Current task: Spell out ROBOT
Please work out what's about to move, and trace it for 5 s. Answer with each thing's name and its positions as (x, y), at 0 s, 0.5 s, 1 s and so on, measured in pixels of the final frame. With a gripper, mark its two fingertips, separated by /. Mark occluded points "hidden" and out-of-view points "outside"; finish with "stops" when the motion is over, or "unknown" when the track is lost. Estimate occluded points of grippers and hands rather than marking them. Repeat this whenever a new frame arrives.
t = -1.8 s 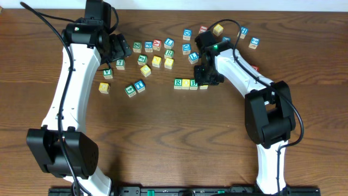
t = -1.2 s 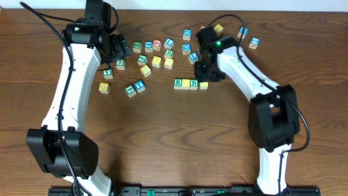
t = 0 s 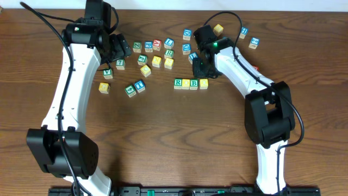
robot's right gripper: (203, 73)/(203, 73) (203, 75)/(203, 75) (204, 77)/(204, 77) (204, 77)/(204, 77) (213, 78)/(213, 78) (211, 85)/(211, 85) (209, 84)/(209, 84) (207, 85)/(207, 85) (205, 84)/(205, 84) (206, 70)/(206, 70) (197, 49)/(204, 48)

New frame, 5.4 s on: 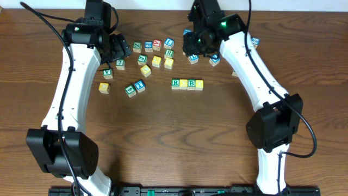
robot's left gripper: (93, 61)/(120, 52) (93, 61)/(120, 52) (93, 61)/(120, 52) (93, 61)/(120, 52) (93, 61)/(120, 52) (93, 61)/(120, 52) (96, 66)/(123, 57) (126, 68)/(145, 60) (136, 83)/(149, 77) (135, 81)/(146, 76) (135, 84)/(146, 79)
robot's right gripper: (184, 49)/(196, 48) (179, 48)/(192, 46) (178, 48)/(193, 46) (172, 47)/(197, 44) (174, 42)/(194, 40) (169, 42)/(190, 40) (173, 49)/(194, 48) (208, 44)/(231, 47) (208, 49)/(232, 51) (205, 50)/(229, 51) (205, 50)/(229, 51)

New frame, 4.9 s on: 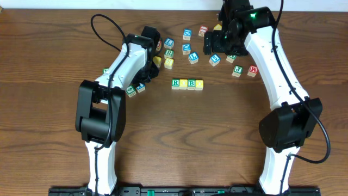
robot's right gripper: (205, 50)/(229, 51) (205, 50)/(229, 51) (205, 50)/(230, 51) (205, 50)/(230, 51) (206, 50)/(231, 51) (210, 49)/(236, 49) (228, 43)/(255, 47) stops

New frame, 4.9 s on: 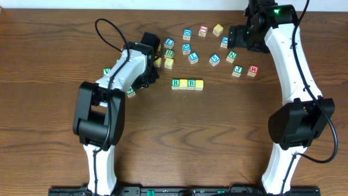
blue T block: (144, 83) hidden hidden hidden hidden hidden hidden hidden (209, 87) stops
robot's left gripper: (139, 84)/(145, 82) (174, 65)/(181, 64) (213, 74)/(221, 75) (211, 81)/(218, 82) (208, 86)/(215, 86) (206, 87)/(215, 88) (204, 86)/(217, 87) (202, 72)/(216, 73) (137, 66)/(146, 64) (115, 65)/(124, 61) (114, 65)/(123, 62)
robot's right gripper: (230, 44)/(255, 47) (239, 42)/(266, 47) (250, 43)/(277, 50) (260, 45)/(288, 52) (260, 45)/(288, 53) (260, 46)/(288, 53) (260, 46)/(288, 53) (259, 46)/(280, 52) (236, 69)/(236, 69) (221, 90)/(221, 90) (211, 94)/(211, 94)

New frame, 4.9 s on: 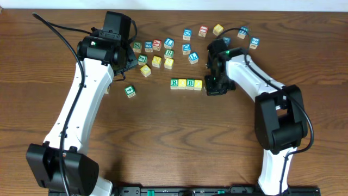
robot's left gripper: (114, 65)/(123, 62) (114, 65)/(123, 62) (114, 65)/(123, 62) (125, 72)/(131, 69) (142, 81)/(143, 81) (154, 83)/(155, 83) (161, 85)/(162, 85) (166, 83)/(167, 83) (170, 83)/(171, 83) stops
robot's right gripper: (214, 93)/(214, 93) (206, 92)/(206, 92) (208, 86)/(208, 86) (218, 77)/(218, 77) (216, 79)/(216, 79) (215, 84)/(215, 84) (215, 84)/(215, 84) (215, 84)/(215, 84) (215, 84)/(215, 84) (215, 84)/(215, 84) (218, 81)/(218, 81)

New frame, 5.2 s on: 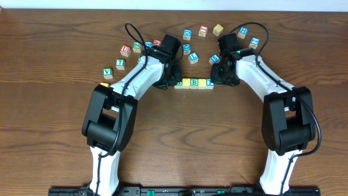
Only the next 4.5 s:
robot's left gripper: (171, 82)/(172, 82) (171, 82)/(172, 82) (171, 82)/(172, 82) (171, 82)/(172, 82) (171, 82)/(172, 82) (171, 81)/(172, 81) (170, 82)/(172, 82) (156, 72)/(158, 71) (96, 57)/(111, 51) (76, 65)/(104, 52)
robot's right gripper: (218, 80)/(218, 80) (214, 78)/(214, 78) (214, 79)/(214, 79) (215, 79)/(215, 79) (216, 74)/(216, 74) (214, 74)/(214, 74) (213, 73)/(213, 73) (215, 63)/(215, 63) (222, 43)/(222, 43) (248, 32)/(277, 33)

